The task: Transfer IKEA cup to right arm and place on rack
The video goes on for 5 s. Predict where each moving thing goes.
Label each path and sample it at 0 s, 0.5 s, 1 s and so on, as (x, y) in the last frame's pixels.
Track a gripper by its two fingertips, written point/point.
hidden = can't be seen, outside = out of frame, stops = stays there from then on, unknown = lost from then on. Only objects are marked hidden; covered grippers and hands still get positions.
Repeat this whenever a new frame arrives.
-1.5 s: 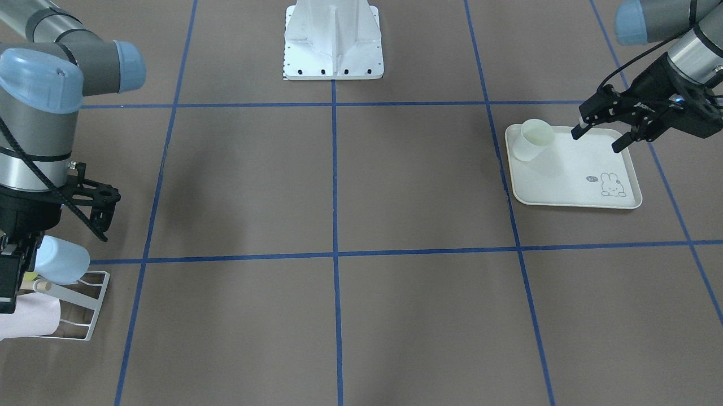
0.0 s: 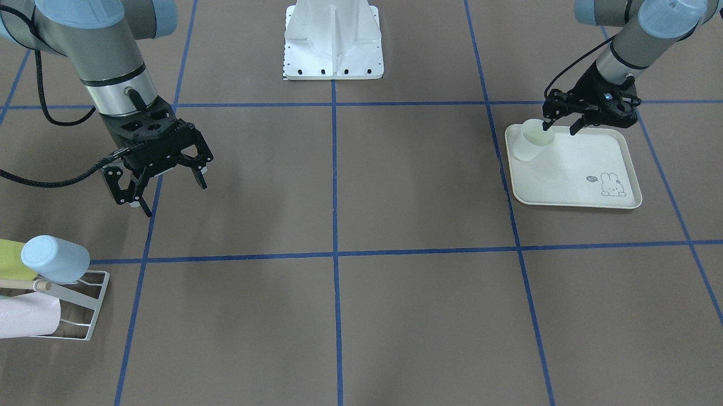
cream white plastic cup: (532, 140) (532, 140) (532, 140) (532, 140) (532, 140) (537, 143) (543, 146) (524, 141) (485, 128) (459, 108) (435, 87)
robot's left gripper: (576, 132)/(542, 126) (554, 132)/(537, 130) (553, 133)/(537, 131) (554, 132)/(538, 130) (554, 135)/(539, 133) (546, 135)/(546, 135) (567, 139)/(566, 139) (545, 143)/(544, 143) (506, 121)/(505, 121) (478, 92)/(477, 92) (459, 74)/(458, 74)
robot's right gripper: (201, 188)/(152, 214) (207, 183)/(159, 209) (208, 182)/(161, 208) (210, 181)/(163, 207) (212, 181)/(166, 207) (213, 180)/(167, 206) (222, 176)/(176, 203) (258, 175)/(217, 206) (302, 171)/(270, 209) (359, 137)/(330, 172) (381, 112)/(353, 145)

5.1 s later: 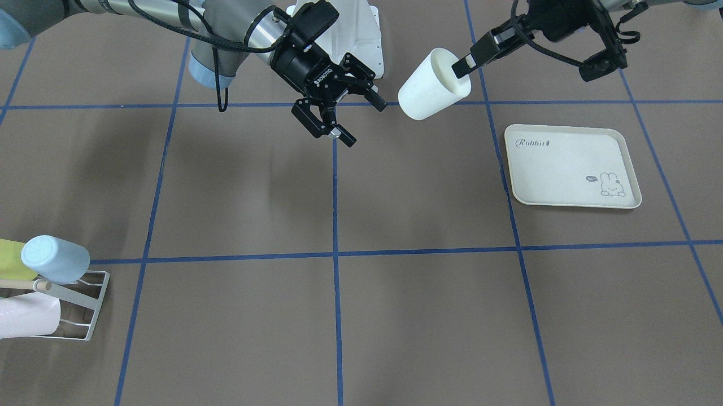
cream white plastic cup: (433, 85) (428, 86) (424, 87) (419, 84) (414, 81) (410, 78) (408, 77) (407, 76) stops
robot's left gripper: (457, 73)/(457, 73) (450, 71)/(450, 71) (447, 75)/(446, 75) (444, 74)/(443, 74) (437, 71)/(437, 71) (434, 68)/(433, 68) (433, 67)/(432, 67) (432, 66)/(431, 66) (428, 66)/(428, 66) (429, 66)/(426, 67) (443, 61)/(418, 64)
robot's right gripper: (383, 110)/(354, 143) (400, 94)/(374, 125) (413, 83)/(388, 114) (415, 82)/(389, 112) (415, 83)/(390, 111) (414, 84)/(391, 110) (412, 87)/(391, 111) (411, 90)/(391, 111) (410, 91)/(390, 111) (407, 98)/(390, 113) (406, 99)/(390, 114)

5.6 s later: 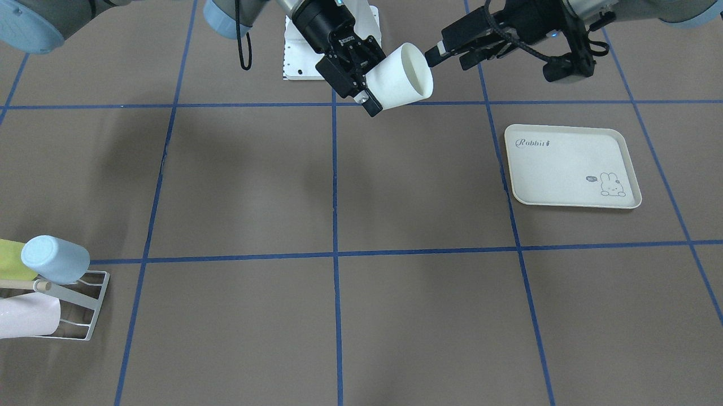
cream white plastic cup: (399, 78) (347, 105) (271, 130) (146, 148) (29, 165) hidden hidden hidden hidden hidden hidden
robot's left gripper: (460, 65)/(429, 61) (500, 95)/(470, 87) (545, 134)/(513, 127) (626, 170)/(581, 161) (672, 168)/(622, 157) (674, 167)/(625, 154) stops
robot's right gripper: (395, 101)/(379, 113) (352, 115)/(335, 125) (270, 142)/(254, 157) (155, 155)/(143, 175) outside outside outside outside outside outside outside

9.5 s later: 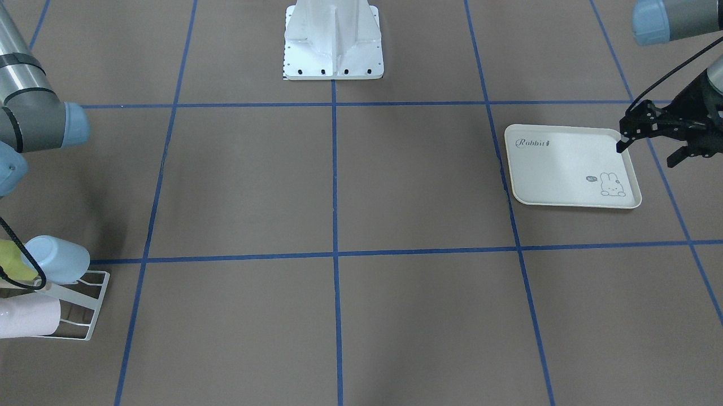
robot's left gripper: (667, 164)/(620, 150) (666, 163)/(619, 149) (665, 163)/(618, 148) (666, 162)/(619, 147) (675, 161)/(627, 146) (722, 159)/(670, 144) outside/(689, 140) outside outside outside outside
robot's right gripper: outside outside outside outside outside (25, 257)/outside outside outside outside outside outside

